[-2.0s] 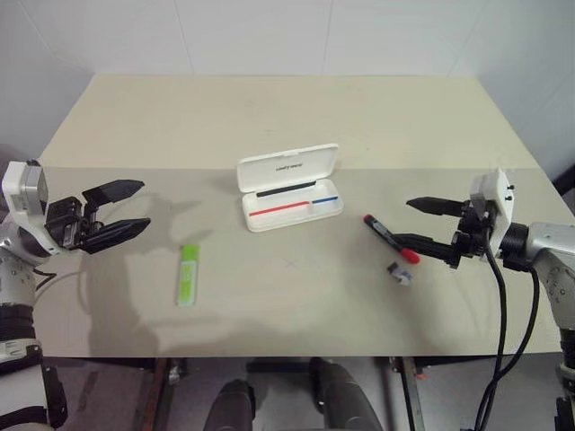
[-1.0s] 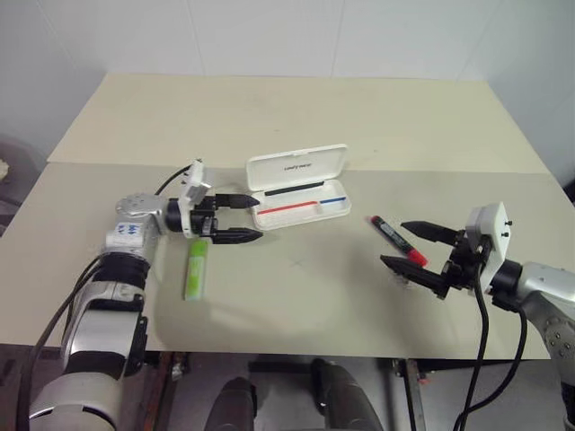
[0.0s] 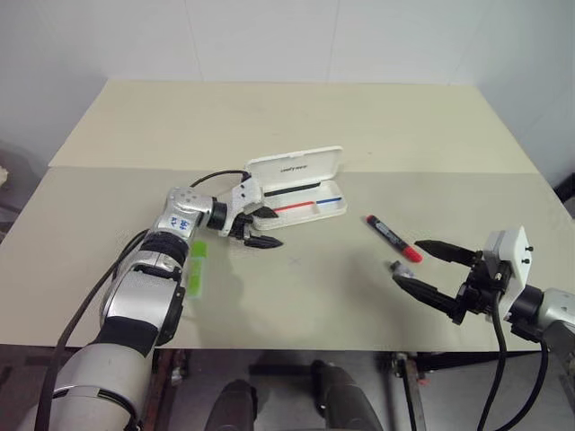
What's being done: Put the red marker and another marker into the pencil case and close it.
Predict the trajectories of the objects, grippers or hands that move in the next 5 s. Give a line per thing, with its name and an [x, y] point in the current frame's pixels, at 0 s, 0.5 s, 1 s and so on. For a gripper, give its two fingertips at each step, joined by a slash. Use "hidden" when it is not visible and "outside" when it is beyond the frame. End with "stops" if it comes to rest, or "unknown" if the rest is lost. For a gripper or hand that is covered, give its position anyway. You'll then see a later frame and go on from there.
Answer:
white pencil case: [296, 189] [292, 188] [290, 188] [308, 212] [311, 247] [310, 250] stops
black marker with red cap: [394, 239] [394, 239] [396, 240] [397, 240] [397, 240] [397, 240] [397, 240] [397, 240] [397, 240] [397, 240] [400, 229]
left gripper: [279, 215]/[283, 243] [273, 219]/[276, 235] [268, 221]/[270, 228] [280, 249]/[282, 256] [281, 279]/[282, 289] [285, 267]/[280, 306] [299, 241]/[298, 291] [308, 191]/[317, 244] [307, 172]/[312, 223] [299, 168]/[298, 220] [293, 168]/[293, 220]
right gripper: [414, 242]/[393, 277] [419, 238]/[398, 276] [424, 234]/[405, 275] [412, 245]/[404, 296] [411, 245]/[402, 296] [412, 240]/[402, 289] [410, 237]/[398, 282] [405, 226]/[386, 260] [397, 216]/[376, 242] [396, 225]/[377, 242] [396, 218]/[387, 225]

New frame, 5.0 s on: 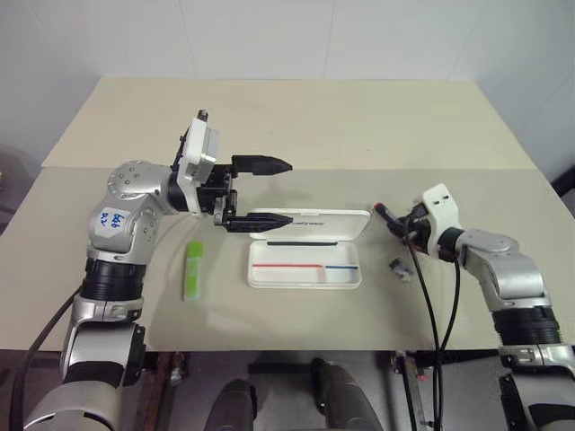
black marker with red cap: [400, 229] [367, 141] [318, 226] [285, 261] [288, 258] [290, 254] [292, 249] stops
left gripper: [293, 168]/[293, 220] [286, 172]/[291, 224] [247, 168]/[263, 217] [226, 199]/[244, 250] [223, 196]/[242, 247] [220, 194]/[240, 245] [221, 191]/[243, 242] [181, 182]/[221, 217] [156, 199]/[203, 213] [174, 245]/[217, 246] [179, 262]/[221, 260]
right gripper: [396, 218]/[387, 225] [366, 129]/[352, 142] [315, 216]/[311, 236] [279, 254]/[279, 269] [279, 247]/[280, 270] [278, 239]/[281, 271] [281, 239]/[287, 286] [314, 207]/[317, 259] [341, 207]/[341, 262] [371, 224]/[371, 281] [376, 221]/[370, 277]

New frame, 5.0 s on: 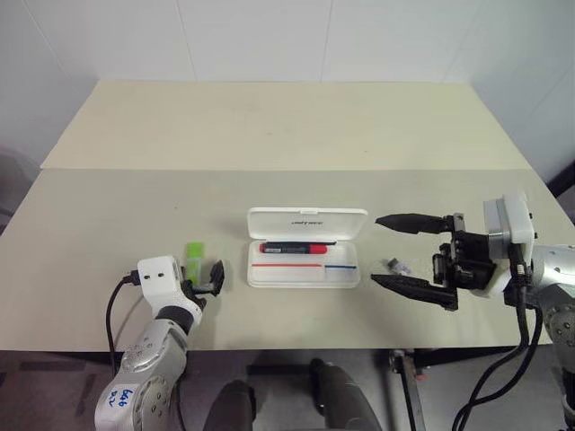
green highlighter: [193, 271] [184, 257] [173, 239] [237, 174] [296, 254] [295, 271] [288, 273] stops
left gripper: [179, 262]/[221, 260] [173, 248]/[204, 246] [165, 231]/[183, 230] [239, 162]/[253, 179] [302, 243]/[307, 264] [302, 263]/[305, 280] [295, 265]/[297, 281] [299, 255]/[303, 295] [304, 229]/[318, 279] [272, 220]/[291, 269] [250, 242]/[263, 295]
right gripper: [376, 221]/[370, 277] [373, 218]/[367, 273] [373, 216]/[365, 270] [369, 220]/[360, 274] [371, 225]/[359, 276] [373, 228]/[359, 279] [373, 225]/[357, 275] [372, 221]/[355, 272] [381, 231]/[364, 276] [397, 235]/[377, 269] [396, 246]/[377, 272]

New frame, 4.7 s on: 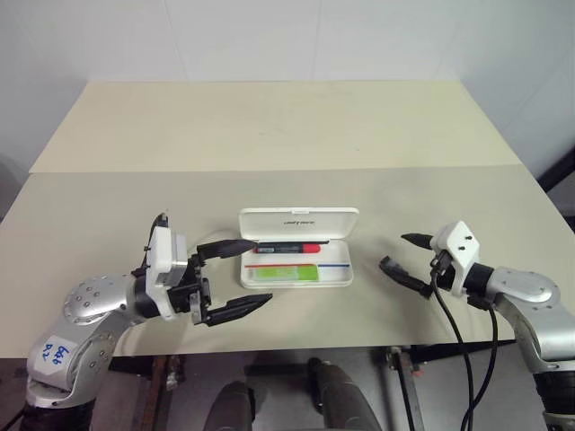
small grey eraser: [391, 266] [390, 266] [392, 264] [375, 264] [345, 265] [321, 265] [331, 275] stops
left gripper: [257, 244]/[273, 295] [245, 241]/[256, 295] [241, 238]/[250, 295] [243, 237]/[252, 294] [245, 236]/[254, 293] [246, 237]/[255, 294] [245, 238]/[255, 295] [241, 235]/[253, 291] [225, 213]/[242, 265] [198, 171]/[219, 210] [199, 163]/[208, 176]
right gripper: [401, 236]/[379, 265] [394, 253]/[376, 276] [392, 259]/[382, 272] [375, 260]/[371, 269] [345, 261]/[342, 273] [318, 259]/[317, 272] [319, 261]/[322, 284] [331, 251]/[332, 289] [349, 230]/[345, 277] [371, 203]/[357, 251] [382, 198]/[364, 244]

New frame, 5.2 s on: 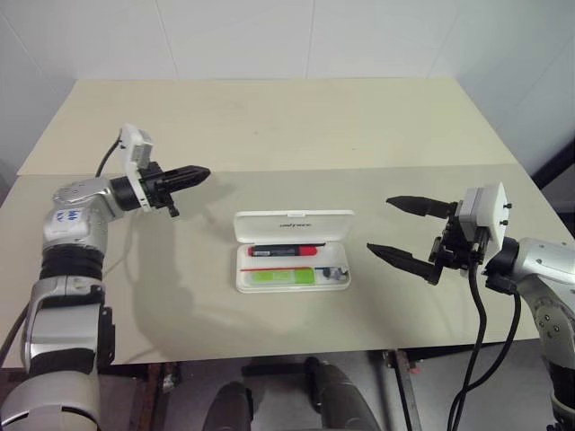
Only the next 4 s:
white pencil case: [293, 251] [293, 251] [292, 263] [293, 265] [292, 265] [291, 264] [286, 267] stops
left gripper: [209, 170]/[210, 172] [249, 201]/[250, 204] [253, 232]/[253, 235] [259, 264]/[259, 267] [262, 277]/[261, 280] [265, 281]/[264, 285] [276, 240]/[276, 242] [239, 217]/[243, 252] [198, 218]/[200, 268]
right gripper: [386, 200]/[367, 245] [391, 199]/[368, 243] [395, 201]/[372, 243] [393, 212]/[372, 255] [397, 228]/[379, 275] [402, 238]/[385, 287] [399, 231]/[383, 277] [405, 216]/[391, 260] [411, 208]/[398, 251]

